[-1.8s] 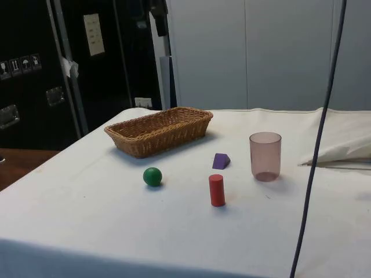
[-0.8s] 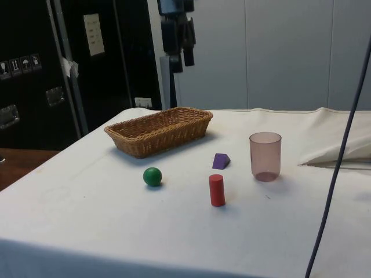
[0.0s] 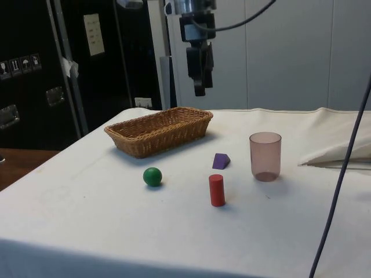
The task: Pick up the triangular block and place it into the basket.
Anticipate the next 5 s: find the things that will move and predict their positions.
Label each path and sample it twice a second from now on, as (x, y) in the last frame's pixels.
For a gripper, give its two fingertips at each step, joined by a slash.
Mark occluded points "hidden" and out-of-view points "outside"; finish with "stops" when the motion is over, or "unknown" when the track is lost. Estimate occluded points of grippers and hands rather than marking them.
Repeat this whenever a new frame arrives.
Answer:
black two-finger gripper: (200, 95)/(208, 86) (205, 105)/(208, 97) (209, 118)/(207, 109) (214, 130)/(207, 120) (219, 138)/(208, 127) (227, 141)/(211, 131) (228, 147)/(209, 137) (229, 153)/(208, 143) (230, 158)/(207, 147) (233, 158)/(209, 147) (236, 158)/(209, 147)

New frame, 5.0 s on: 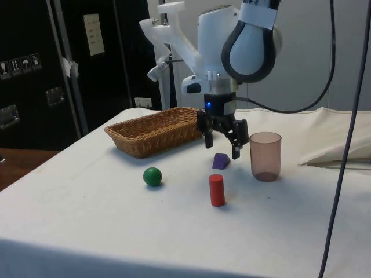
purple triangular block: (221, 161) (221, 161) (221, 161) (220, 161) (218, 159) (212, 148) (199, 130) (188, 116) (177, 108) (167, 103) (159, 101)
black two-finger gripper: (236, 158)/(209, 147) (235, 160)/(207, 149) (234, 160)/(205, 149) (229, 161)/(208, 153) (223, 160)/(212, 155) (218, 149)/(207, 145) (206, 132)/(195, 127) (194, 117)/(184, 113) (182, 109)/(173, 105) (172, 104)/(163, 99) (164, 102)/(156, 98)

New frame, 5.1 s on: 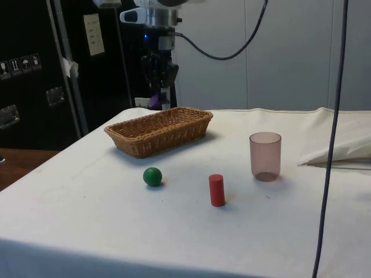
purple triangular block: (158, 100) (154, 98) (156, 100) (158, 105) (159, 111) (160, 113) (163, 117) (164, 123) (164, 123) (164, 127) (164, 127)
black two-finger gripper: (162, 101)/(155, 97) (158, 100)/(151, 96) (159, 102)/(154, 97) (161, 107)/(156, 102) (162, 114)/(157, 108) (162, 116)/(158, 111) (163, 120)/(161, 114) (166, 125)/(163, 119) (167, 126)/(162, 117) (165, 123)/(160, 113) (159, 111)/(156, 102)

